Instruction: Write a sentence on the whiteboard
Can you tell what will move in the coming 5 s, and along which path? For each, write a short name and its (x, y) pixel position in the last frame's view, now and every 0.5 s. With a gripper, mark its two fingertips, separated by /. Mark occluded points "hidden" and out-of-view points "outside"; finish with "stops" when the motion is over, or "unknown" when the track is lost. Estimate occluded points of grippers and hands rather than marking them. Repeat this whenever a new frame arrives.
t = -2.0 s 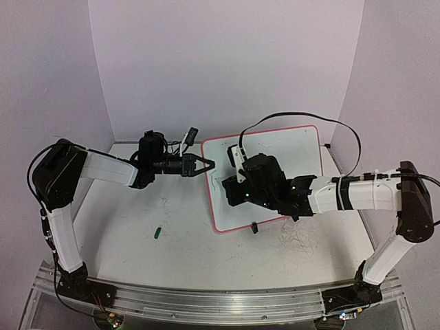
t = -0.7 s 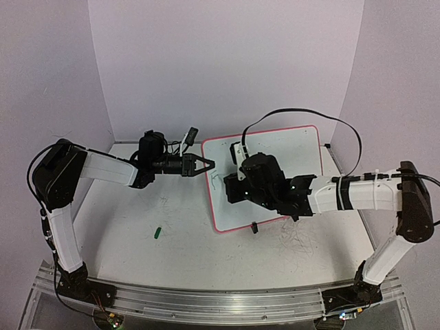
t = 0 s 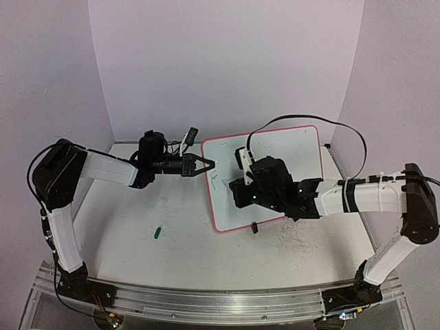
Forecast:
green-ink marker: (232, 185) (229, 182) (228, 183) (228, 189) (231, 187) (231, 183) (233, 184) (238, 176) (242, 169) (241, 173) (239, 178)
right gripper: (231, 183)/(230, 186) (229, 180)/(227, 183) (227, 181)/(225, 185) (228, 186)/(226, 190) (230, 185)/(229, 188) (230, 181)/(229, 184) (232, 181)/(231, 185) (237, 174)/(236, 177) (242, 167)/(241, 170) (241, 171)/(239, 175) (239, 176)/(238, 179)

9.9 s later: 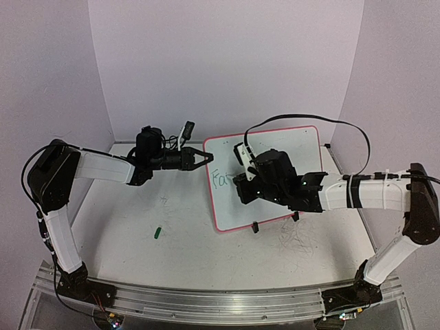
green-ink marker: (235, 179) (236, 183) (240, 181) (241, 176) (238, 174) (238, 174) (239, 178) (241, 184) (244, 184) (241, 181) (238, 180)
right gripper: (234, 177)/(233, 181) (235, 181)/(234, 184) (239, 179)/(238, 182) (240, 174)/(239, 178) (238, 172)/(236, 175) (238, 171)/(236, 175) (239, 176)/(238, 179) (241, 182)/(240, 186) (244, 181)/(242, 185) (240, 178)/(239, 182) (238, 178)/(237, 181)

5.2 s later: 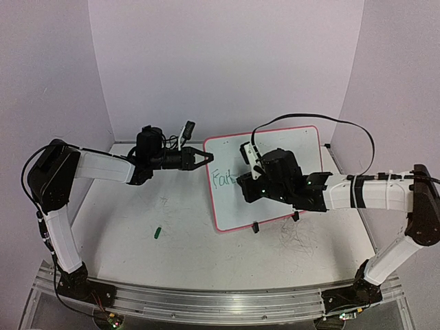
green-ink marker: (239, 179) (243, 173) (242, 173) (243, 175) (246, 182) (246, 181) (245, 179) (247, 176) (249, 181) stops
right gripper: (239, 177)/(237, 181) (243, 171)/(241, 174) (242, 171)/(240, 174) (243, 173)/(241, 176) (246, 180)/(244, 183) (246, 179)/(244, 182) (245, 177)/(243, 180) (247, 173)/(245, 177) (249, 179)/(247, 183) stops

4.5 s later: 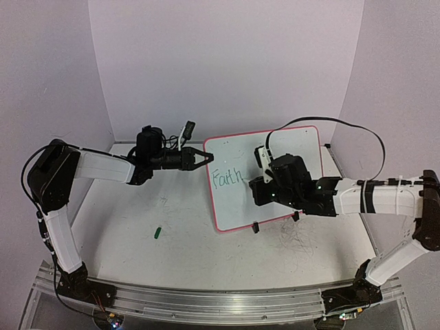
green-ink marker: (251, 184) (252, 183) (255, 180) (263, 170) (271, 160) (272, 157) (267, 162) (263, 167) (259, 172) (253, 180) (257, 176)
right gripper: (251, 181)/(250, 184) (252, 180)/(251, 183) (255, 177)/(253, 181) (263, 167)/(262, 171) (271, 157)/(270, 161) (272, 155)/(271, 159) (267, 160)/(265, 164) (263, 165)/(261, 168) (259, 170)/(258, 174) (253, 178)/(251, 182) (256, 173)/(255, 177)

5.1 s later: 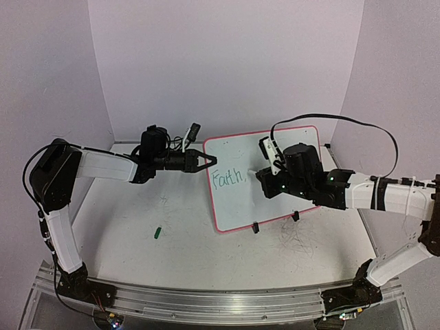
green-ink marker: (258, 175) (258, 175) (258, 175) (259, 176) (258, 177) (257, 179) (259, 178) (260, 175) (261, 184) (265, 175) (267, 171)
right gripper: (257, 173)/(256, 176) (257, 173)/(256, 176) (258, 173)/(256, 176) (259, 174)/(257, 177) (257, 175)/(256, 178) (257, 177)/(255, 181) (258, 176)/(257, 179) (259, 173)/(258, 177) (261, 181)/(259, 185) (265, 172)/(264, 176) (267, 169)/(265, 172)

